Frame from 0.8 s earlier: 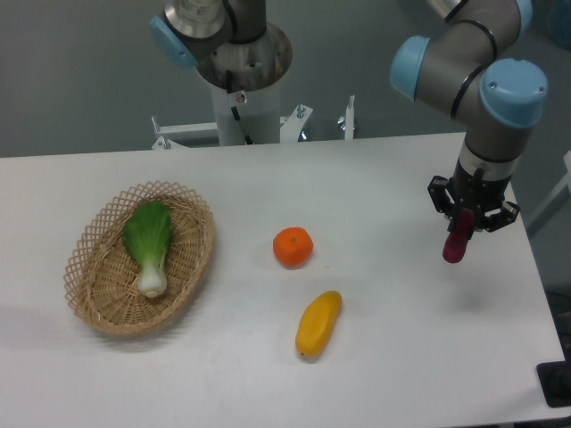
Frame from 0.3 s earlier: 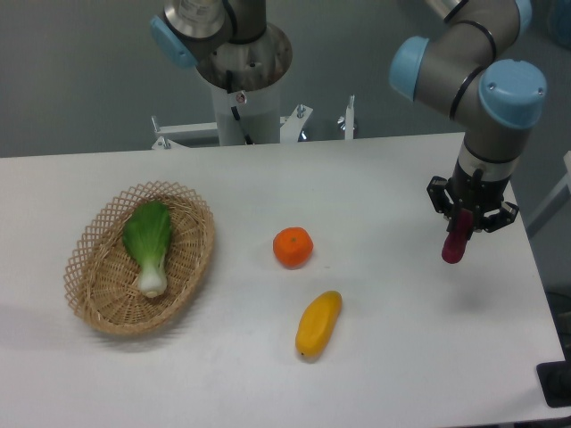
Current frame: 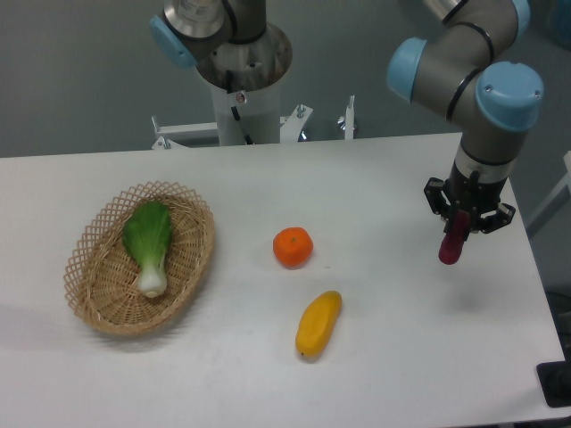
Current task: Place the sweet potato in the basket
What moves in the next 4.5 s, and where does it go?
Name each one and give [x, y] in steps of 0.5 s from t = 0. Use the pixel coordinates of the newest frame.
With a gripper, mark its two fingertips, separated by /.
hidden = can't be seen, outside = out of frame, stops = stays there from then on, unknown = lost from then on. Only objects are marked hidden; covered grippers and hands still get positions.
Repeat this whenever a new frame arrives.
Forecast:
purple sweet potato: [455, 236] [418, 250] [329, 259] [242, 261] [175, 260] [133, 265] [112, 268] [107, 266] stops
gripper: [467, 236]/[448, 228] [431, 250]/[413, 242] [340, 254]/[326, 244] [250, 263]/[238, 251] [177, 263]/[169, 250] [141, 268]/[133, 254] [128, 290]/[107, 252] [150, 290]/[125, 254] [287, 288]/[244, 262] [398, 267]/[351, 244]

